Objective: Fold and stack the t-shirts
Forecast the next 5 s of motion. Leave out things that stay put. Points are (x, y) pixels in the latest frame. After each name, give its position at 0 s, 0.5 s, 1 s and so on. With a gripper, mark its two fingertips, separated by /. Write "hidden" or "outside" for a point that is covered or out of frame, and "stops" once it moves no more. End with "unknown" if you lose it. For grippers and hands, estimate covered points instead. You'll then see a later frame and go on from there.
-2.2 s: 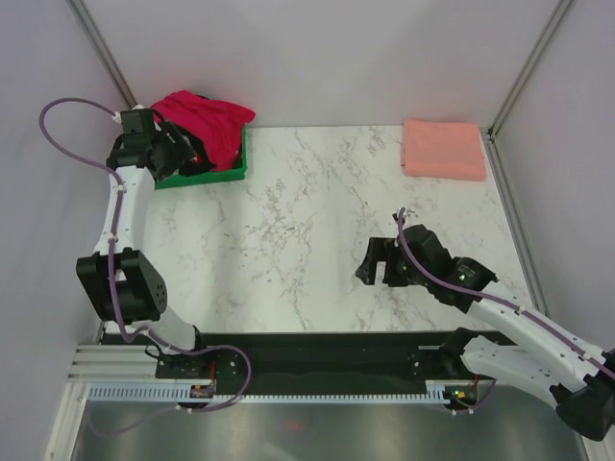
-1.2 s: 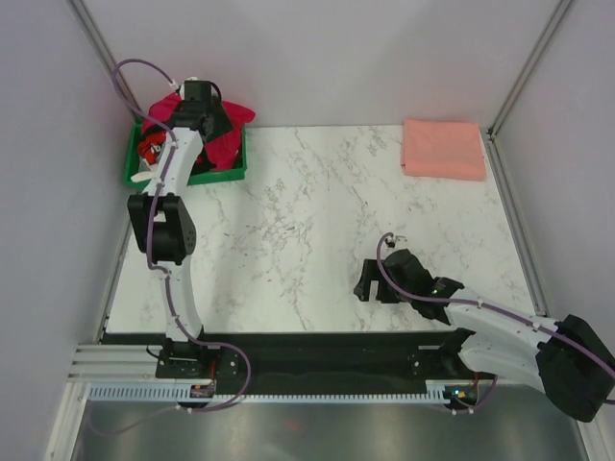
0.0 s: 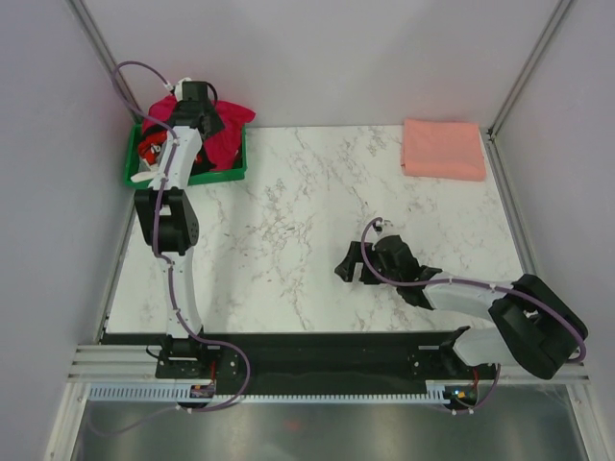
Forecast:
red t-shirt: (202, 125) (207, 101) (207, 84) (229, 177) (249, 258) stops
robot's left gripper: (202, 136)/(217, 128) (206, 106)/(206, 106) outside (203, 21)/(208, 17) (209, 197)/(232, 177) (260, 283)/(278, 283) (263, 325)/(275, 325) (265, 333)/(276, 333) (266, 335)/(279, 336) (272, 336)/(275, 336) (282, 324)/(282, 324)
robot's right gripper: (337, 272)/(362, 272) (335, 271)/(360, 271) (336, 272)/(361, 272) (364, 251)/(395, 257) (357, 258)/(389, 263) (351, 273)/(383, 277) (360, 280)/(392, 285) (362, 282)/(394, 288) (365, 285)/(397, 291) stops

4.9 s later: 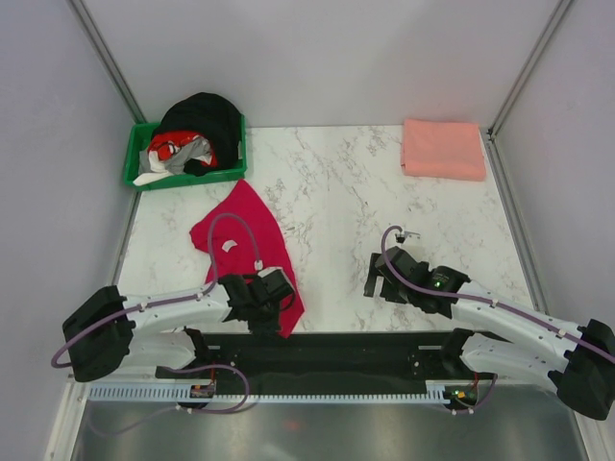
red t-shirt: (249, 259) (265, 261) (275, 272) stops
robot's left gripper: (275, 333)/(275, 333) (300, 265)/(300, 265) (305, 319)/(308, 319) (311, 314)/(323, 313) (310, 298)/(322, 297) (318, 289)/(331, 288) (304, 311)/(319, 312) (308, 310)/(324, 312) (330, 299)/(360, 307) (327, 298)/(348, 312) (335, 295)/(360, 308)
robot's right gripper: (366, 287)/(398, 292) (351, 291)/(383, 293) (350, 291)/(381, 293) (350, 295)/(380, 298) (346, 297)/(376, 299) (345, 296)/(374, 299) (334, 297)/(359, 298) (333, 286)/(363, 287) (374, 274)/(406, 280) (388, 286)/(420, 293) (393, 267)/(428, 271)

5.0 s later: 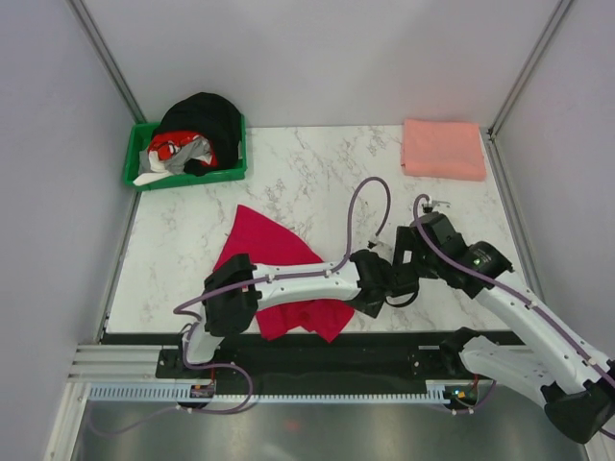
red t-shirt: (278, 275) (278, 275) (278, 275) (278, 275) (280, 275) (299, 282) (303, 285) (302, 287) (302, 287) (304, 249) (308, 213)
robot's left gripper: (336, 294)/(362, 307) (366, 295)/(395, 306) (351, 309)/(376, 321) (343, 305)/(357, 312) (355, 301)/(355, 301) (352, 292)/(352, 292) (327, 285)/(327, 285) (290, 254)/(290, 254) (283, 257)/(283, 257) (242, 182)/(242, 182) (142, 138)/(142, 138)
robot's right gripper: (392, 263)/(427, 266) (390, 191)/(428, 195) (389, 192)/(425, 198) (387, 209)/(421, 215) (385, 211)/(419, 218) (380, 222)/(411, 230) (382, 305)/(405, 312) (373, 335)/(391, 340) (381, 333)/(382, 333) (395, 203)/(395, 203) (496, 168)/(496, 168)

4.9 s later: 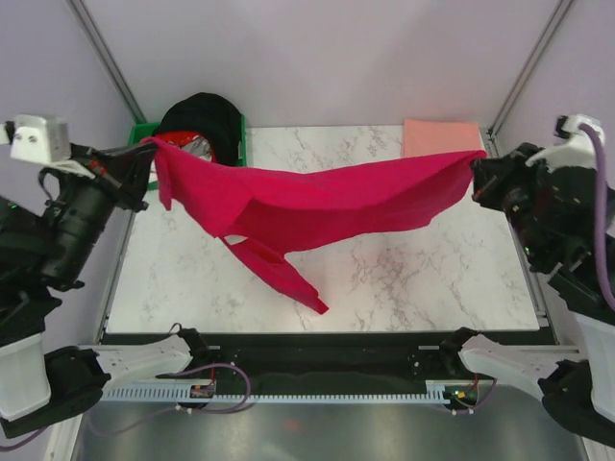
red t-shirt: (301, 209) (338, 227) (336, 249) (366, 283) (367, 282) (367, 282) (367, 282) (366, 279) (364, 273) (362, 269) (349, 246)
robot's left gripper: (156, 140)/(156, 140) (85, 120)/(85, 120) (226, 84)/(252, 78) (227, 191)/(261, 184) (238, 230)/(259, 223) (253, 223)/(269, 217) (266, 213)/(266, 213) (271, 152)/(272, 152) (261, 176)/(286, 164) (270, 232)/(295, 225) (255, 203)/(276, 193)
robot's right gripper: (477, 159)/(477, 159) (579, 167)/(579, 167) (435, 143)/(463, 150) (430, 193)/(467, 204) (391, 241)/(422, 250) (389, 251)/(419, 258) (389, 256)/(419, 262) (389, 259)/(419, 264) (388, 256)/(418, 262) (386, 236)/(417, 242) (375, 197)/(403, 202)

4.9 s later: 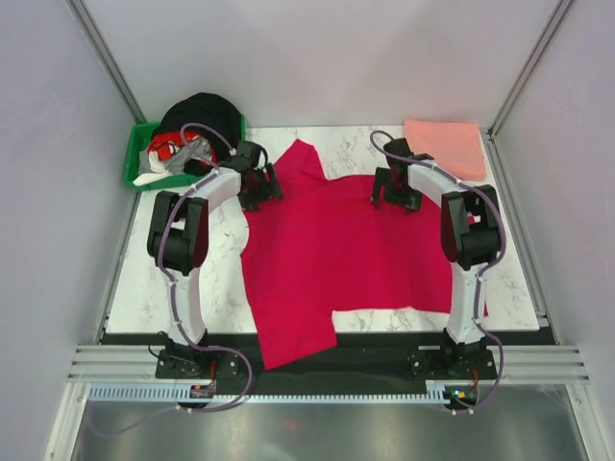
red t-shirt: (350, 249) (344, 227) (344, 227) (344, 227) (344, 227) (344, 225) (345, 223) (346, 219) (348, 220) (345, 212) (344, 209)
robot's left gripper: (259, 208)/(280, 199) (247, 172)/(269, 160) (235, 243)/(263, 233) (248, 316)/(274, 307) (258, 329)/(281, 323) (281, 311)/(281, 311) (276, 289)/(276, 289) (265, 278)/(265, 278) (251, 255)/(251, 255) (253, 206)/(253, 206) (240, 205)/(269, 196)
robot's right gripper: (378, 206)/(406, 211) (368, 186)/(395, 191) (393, 185)/(425, 195) (429, 249)/(459, 266) (453, 247)/(479, 271) (461, 260)/(480, 282) (471, 263)/(474, 267) (469, 267)/(469, 267) (469, 267)/(469, 267) (463, 243)/(463, 243) (452, 215)/(474, 239)

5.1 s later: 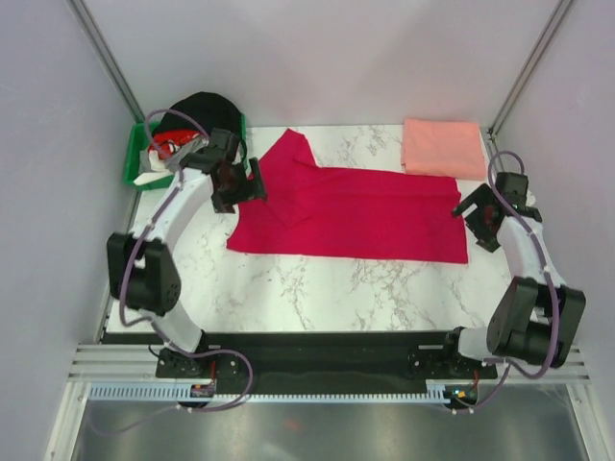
red t-shirt: (344, 208) (344, 208) (344, 208) (338, 197) (329, 249) (329, 253) (330, 255) (330, 255) (330, 254) (327, 245) (327, 246)
robot's left gripper: (235, 211)/(264, 201) (229, 262)/(254, 247) (241, 246)/(253, 237) (232, 182)/(232, 182) (227, 282)/(227, 282) (202, 277)/(218, 253) (226, 199)/(241, 191) (246, 191)/(256, 187) (253, 180)/(253, 180) (241, 147)/(241, 147) (242, 159)/(242, 159)
robot's right gripper: (456, 218)/(478, 242) (448, 251)/(464, 272) (454, 252)/(456, 254) (476, 213)/(476, 213) (451, 279)/(451, 279) (453, 259)/(468, 288) (429, 209)/(455, 229) (424, 209)/(450, 227) (421, 208)/(445, 223) (422, 189)/(439, 196) (429, 196)/(435, 198)

